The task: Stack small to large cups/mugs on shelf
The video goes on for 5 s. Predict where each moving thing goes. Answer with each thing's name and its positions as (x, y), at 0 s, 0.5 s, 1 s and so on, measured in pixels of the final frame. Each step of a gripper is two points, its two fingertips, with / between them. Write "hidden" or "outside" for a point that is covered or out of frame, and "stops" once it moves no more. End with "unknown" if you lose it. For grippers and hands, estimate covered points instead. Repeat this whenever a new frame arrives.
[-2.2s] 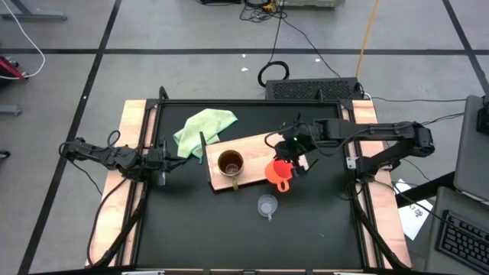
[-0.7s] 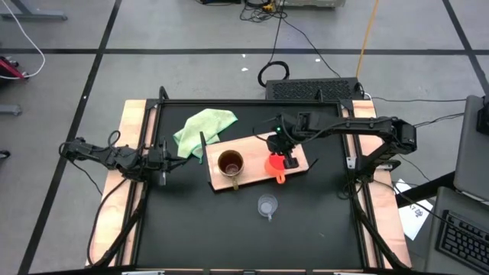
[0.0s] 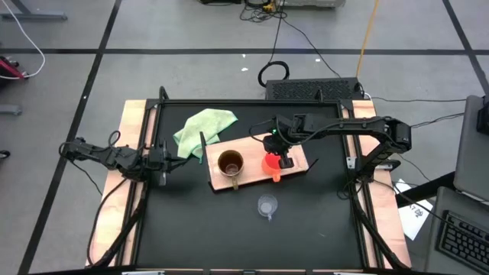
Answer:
right gripper: (269, 156)/(267, 152) (267, 155)/(264, 151) (265, 152)/(263, 147) (265, 147)/(263, 142) (274, 141)/(273, 138) (277, 142)/(277, 140) (278, 150)/(278, 148) (276, 154)/(275, 151) (277, 155)/(276, 153) (281, 158)/(281, 156) (285, 166)/(285, 164)

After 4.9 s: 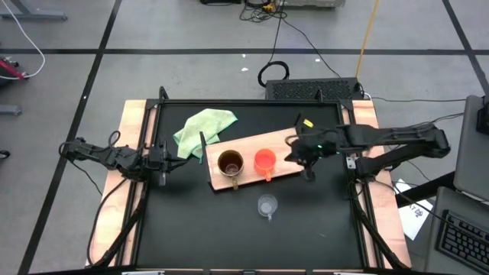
right gripper: (284, 160)/(284, 158) (289, 181)/(289, 178) (299, 180)/(298, 178) (301, 179)/(301, 176) (298, 182)/(297, 180) (294, 184)/(294, 181) (291, 185)/(291, 183) (291, 185)/(291, 182) (294, 183)/(294, 180) stops

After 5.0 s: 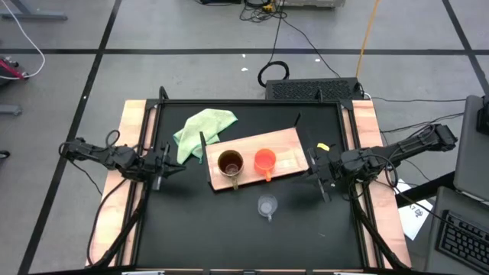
left gripper: (186, 169)/(186, 167) (193, 174)/(193, 172) (206, 179)/(206, 176) (228, 185)/(228, 183) (251, 199)/(251, 196) (264, 199)/(264, 197) (269, 205)/(270, 202) (273, 204)/(274, 203) (269, 206)/(271, 204) (268, 206)/(270, 202) (266, 206)/(270, 199)
right gripper: (295, 182)/(294, 180) (296, 180)/(296, 178) (303, 173)/(303, 170) stops

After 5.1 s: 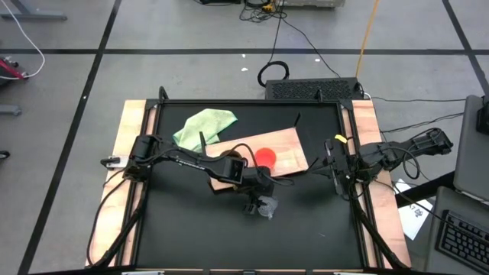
clear plastic cup: (267, 206) (266, 209) (266, 210) (265, 210) (265, 210) (266, 210) (265, 211) (269, 211) (275, 198) (282, 181) (286, 165)
left gripper: (265, 206)/(270, 199) (261, 211)/(270, 198) (258, 214)/(269, 199) (256, 216)/(267, 199) (256, 216)/(268, 199) (257, 217)/(268, 200) (259, 218)/(269, 202) (263, 218)/(273, 204) (270, 206)/(278, 191) (277, 190)/(284, 174) (282, 175)/(287, 158)

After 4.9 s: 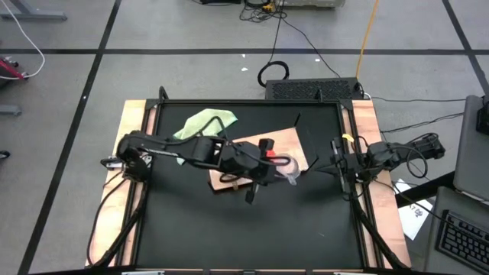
clear plastic cup: (287, 168) (279, 151) (283, 128) (281, 121) (280, 124) (280, 133) (281, 137) (284, 157) (287, 188) (286, 201) (285, 206)
left gripper: (283, 178)/(288, 161) (278, 163)/(281, 145) (283, 139)/(284, 121) (280, 129)/(285, 114) (278, 130)/(285, 117) (279, 139)/(285, 126) (280, 143)/(287, 130) (282, 163)/(290, 150) (283, 194)/(292, 182) (282, 207)/(291, 195) (281, 212)/(290, 200)

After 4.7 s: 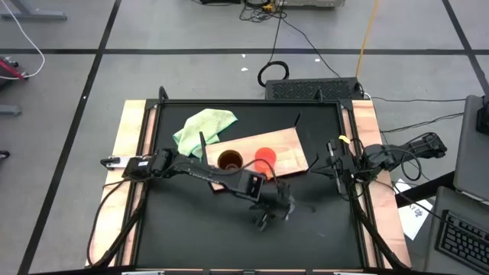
left gripper: (280, 212)/(290, 199) (281, 213)/(290, 201) (282, 214)/(291, 202) (281, 215)/(290, 203) (279, 216)/(289, 203) (277, 218)/(289, 203) (274, 220)/(287, 202) (272, 221)/(286, 201) (264, 211)/(276, 189) (247, 178)/(253, 157) (229, 141)/(230, 125)

